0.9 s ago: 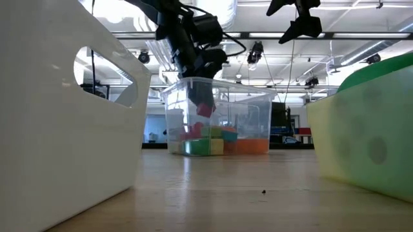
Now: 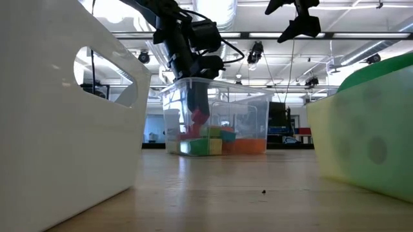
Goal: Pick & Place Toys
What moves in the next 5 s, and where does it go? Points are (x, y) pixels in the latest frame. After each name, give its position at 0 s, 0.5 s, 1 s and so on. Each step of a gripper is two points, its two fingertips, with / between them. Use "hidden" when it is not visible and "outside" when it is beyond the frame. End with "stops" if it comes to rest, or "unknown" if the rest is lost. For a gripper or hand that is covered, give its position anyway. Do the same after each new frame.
red block: (199, 117) (189, 131) (182, 134) stops
robot's left gripper: (200, 115)/(205, 112) (197, 117)/(209, 108) (198, 105)/(211, 96) (183, 43)/(186, 37) outside (108, 10)/(108, 9) (95, 29)/(94, 28) (89, 41)/(88, 40) (95, 54)/(95, 53) stops
robot's right gripper: (266, 16)/(278, 42) (266, 16)/(278, 42) (266, 15)/(278, 42) (266, 20)/(273, 34) outside outside outside outside outside (347, 7)/(344, 9) (346, 11)/(344, 12)

